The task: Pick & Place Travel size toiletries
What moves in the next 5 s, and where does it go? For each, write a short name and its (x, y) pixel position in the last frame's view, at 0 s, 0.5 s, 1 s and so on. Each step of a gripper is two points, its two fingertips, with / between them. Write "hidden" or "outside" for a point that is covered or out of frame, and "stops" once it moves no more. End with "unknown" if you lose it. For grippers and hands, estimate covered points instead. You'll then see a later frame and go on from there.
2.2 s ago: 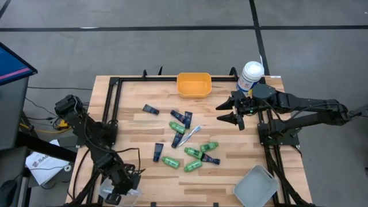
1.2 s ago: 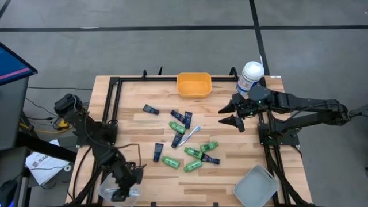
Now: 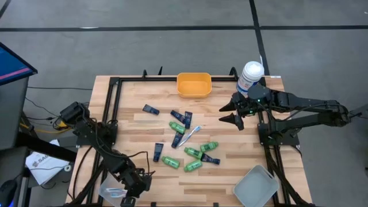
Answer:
blue and white toothbrush: (189, 136) (189, 136) (189, 136) (189, 136) (189, 136) (189, 136) (189, 136) (188, 136) (188, 135) (179, 140) (150, 165)
robot's left gripper: (137, 198)/(137, 198) (134, 196)/(134, 196) (134, 193)/(134, 193) (170, 129)/(170, 129) (190, 118)/(192, 124) (195, 124)/(199, 131) (195, 127)/(199, 134) (189, 132)/(193, 138) (190, 136)/(190, 136) (189, 130)/(190, 131) (149, 169)/(150, 170)

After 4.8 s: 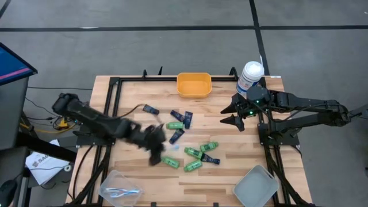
blue and white toothbrush: (163, 149) (131, 189) (122, 193) (121, 189) hidden (124, 187) stops
robot's left gripper: (164, 150)/(165, 150) (132, 188)/(132, 189) (123, 195)/(123, 196) (123, 189)/(123, 190) (125, 192)/(124, 197) (127, 189)/(126, 199) (154, 126)/(156, 136) (163, 106)/(164, 116) (163, 105)/(162, 114) (162, 105)/(161, 114) (156, 111)/(155, 119)

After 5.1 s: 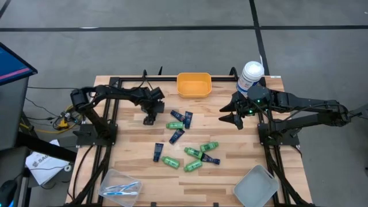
dark navy tube: (149, 110) (147, 112) (154, 103) (163, 92) (173, 87) (183, 85) (191, 84) (191, 85) stops
robot's left gripper: (157, 111)/(155, 119) (155, 113)/(155, 117) (156, 110)/(155, 114) (167, 92)/(168, 97) (179, 75)/(181, 79) (195, 72)/(197, 76) (194, 78)/(196, 81) (192, 79)/(196, 85) (186, 70)/(191, 81) (162, 66)/(166, 80) (148, 70)/(151, 84)
robot's right gripper: (219, 119)/(219, 111) (218, 118)/(220, 111) (218, 118)/(220, 111) (218, 117)/(220, 110) (218, 117)/(219, 110) (218, 116)/(219, 109) (218, 116)/(219, 109) (218, 116)/(220, 110) (213, 129)/(216, 121) (218, 152)/(219, 144) (217, 165)/(219, 156)

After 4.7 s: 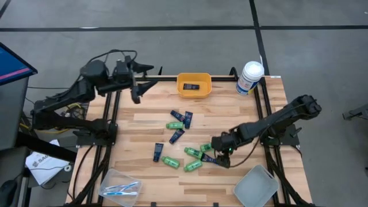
dark navy tube: (210, 159) (210, 159) (210, 158) (208, 160) (200, 136) (196, 99) (197, 83) (198, 88) hidden hidden (197, 89)
robot's left gripper: (154, 67)/(157, 81) (148, 71)/(150, 84) (148, 71)/(151, 83) (147, 73)/(149, 84) (139, 73)/(141, 84) stops
robot's right gripper: (217, 161)/(218, 152) (217, 165)/(219, 156) (218, 162)/(219, 158) (217, 166)/(217, 161) (204, 145)/(204, 140) (198, 96)/(200, 93) (201, 90)/(204, 86) (200, 92)/(205, 86) (185, 101)/(192, 95) (186, 105)/(195, 101) (185, 125)/(192, 120)

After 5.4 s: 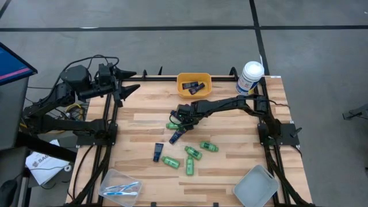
robot's left gripper: (137, 73)/(140, 85) (137, 73)/(140, 84) (137, 73)/(140, 84) (136, 73)/(140, 84) (136, 72)/(140, 83) (137, 72)/(141, 83) (164, 92)/(165, 104) (174, 100)/(172, 110) (175, 106)/(173, 115) (175, 107)/(172, 115) (173, 113)/(171, 118)
robot's right gripper: (188, 128)/(194, 123) (194, 130)/(196, 127) (192, 120)/(193, 118) (193, 88)/(194, 87) (198, 89)/(199, 88) (199, 86)/(203, 82) (198, 79)/(204, 72) (208, 86)/(213, 78) (207, 94)/(212, 86) stops

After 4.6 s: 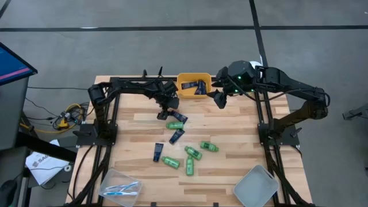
dark navy tube: (179, 117) (179, 116) (179, 116) (181, 114) (185, 104) (190, 91) (193, 84) (191, 87) (189, 90) stops
robot's left gripper: (174, 109)/(172, 116) (173, 113)/(171, 118) (174, 112)/(172, 118) (174, 113)/(173, 116) (182, 91)/(183, 95) (185, 83)/(186, 87) (186, 82)/(187, 86) (186, 85)/(187, 90) (181, 83)/(184, 92) (165, 109)/(169, 119) (166, 125)/(171, 134)

